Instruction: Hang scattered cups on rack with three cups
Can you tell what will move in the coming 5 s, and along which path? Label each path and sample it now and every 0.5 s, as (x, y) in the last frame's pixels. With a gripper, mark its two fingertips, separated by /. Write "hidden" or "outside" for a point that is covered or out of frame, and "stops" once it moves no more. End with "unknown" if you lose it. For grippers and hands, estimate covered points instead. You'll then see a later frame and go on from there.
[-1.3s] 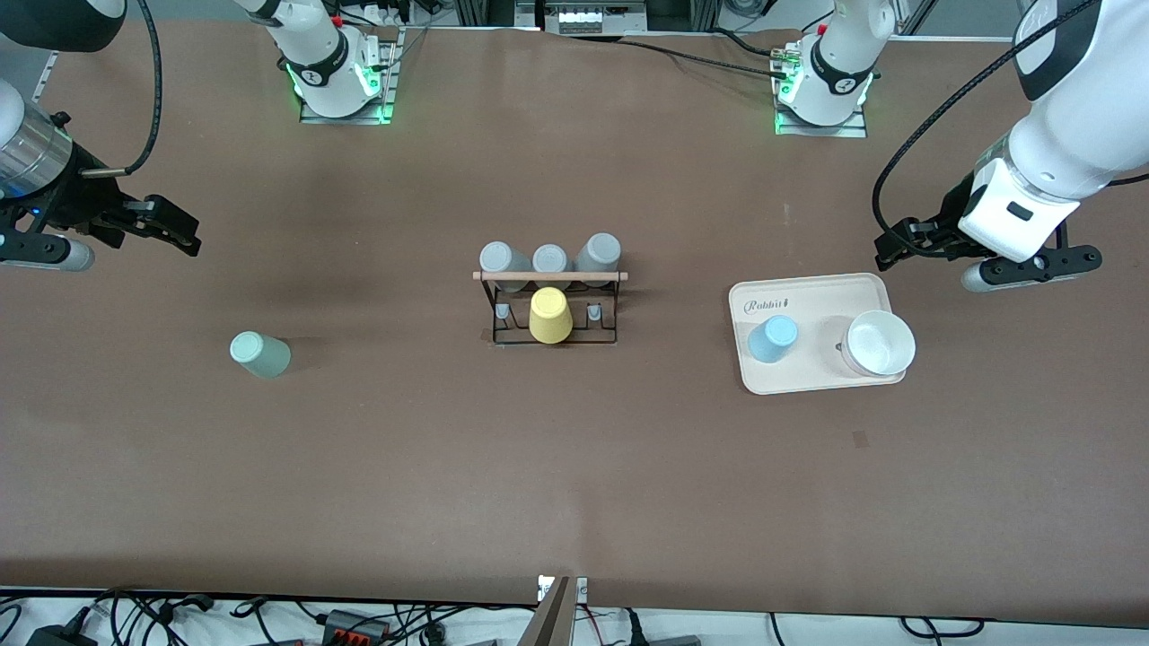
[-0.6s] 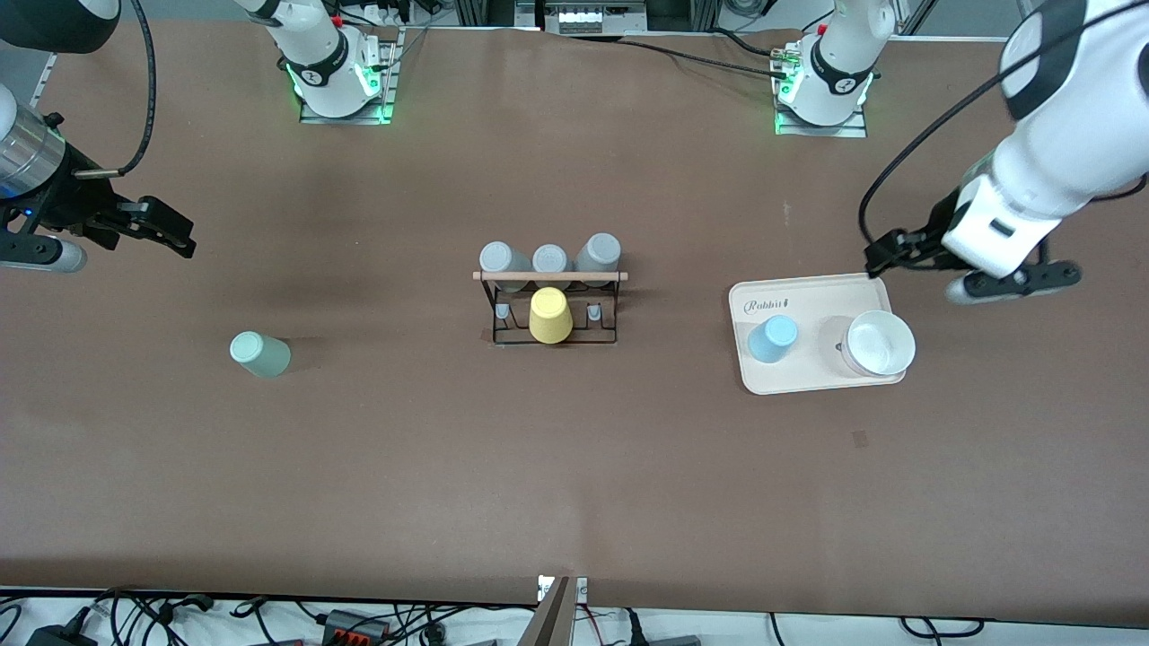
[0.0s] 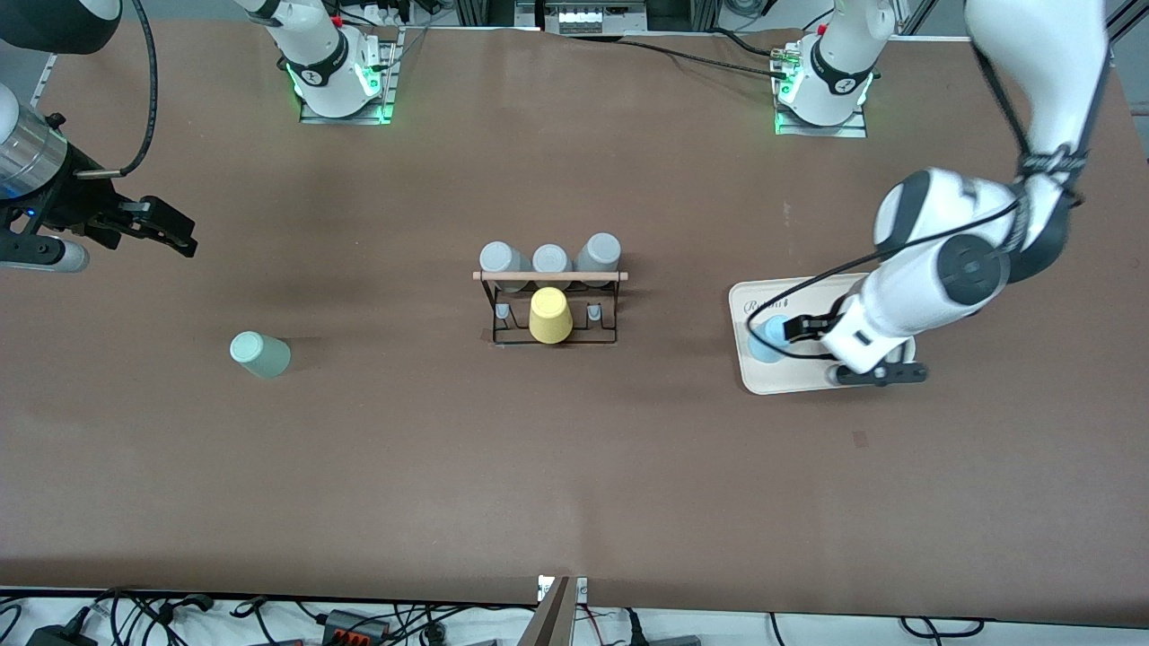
mint green cup: (260, 353) (260, 353) (260, 353) (260, 353) (260, 353) (260, 353) (260, 353) (260, 354) (260, 355) (275, 352) (352, 338)
light blue cup: (772, 337) (772, 337) (772, 337) (772, 337) (766, 339) (718, 341) (641, 333) (602, 323) stops
robot's left gripper: (789, 338)/(842, 337) (758, 338)/(807, 339) (752, 341)/(799, 342) (760, 344)/(792, 345) (748, 340)/(779, 343) (714, 341)/(750, 348) (618, 323)/(655, 326) (579, 308)/(615, 310) (572, 304)/(608, 308) (591, 321)/(626, 324) (590, 328)/(637, 327)
robot's right gripper: (120, 244)/(190, 251) (131, 251)/(199, 258) (131, 250)/(199, 258) (131, 250)/(199, 257) (131, 250)/(199, 257) (148, 281)/(211, 287) (203, 343)/(255, 340) (220, 349)/(269, 345) (233, 350)/(266, 347) (244, 348)/(280, 342) (318, 331)/(357, 328)

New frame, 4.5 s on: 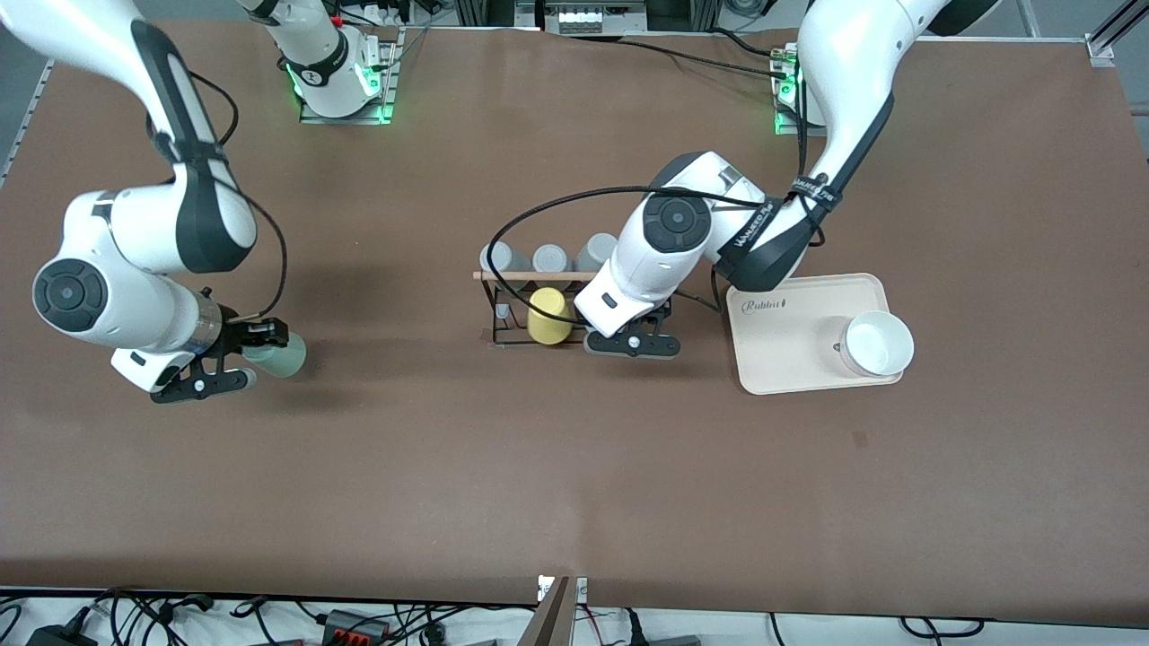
mint green cup: (276, 352) (355, 337) (416, 330) (477, 322) (500, 323) stops
robot's left gripper: (590, 321)/(625, 324) (591, 330)/(640, 329) (775, 375)/(835, 362) (882, 319)/(950, 310) (864, 291)/(929, 283) (886, 285)/(949, 279) stops
robot's right gripper: (245, 348)/(282, 341) (323, 330)/(362, 328) (416, 315)/(455, 319) (462, 295)/(500, 302) (482, 310)/(518, 316) (483, 316)/(518, 321) (446, 327)/(502, 329) (240, 322)/(306, 334) (125, 285)/(194, 296) (136, 248)/(203, 258) (133, 242)/(201, 252)

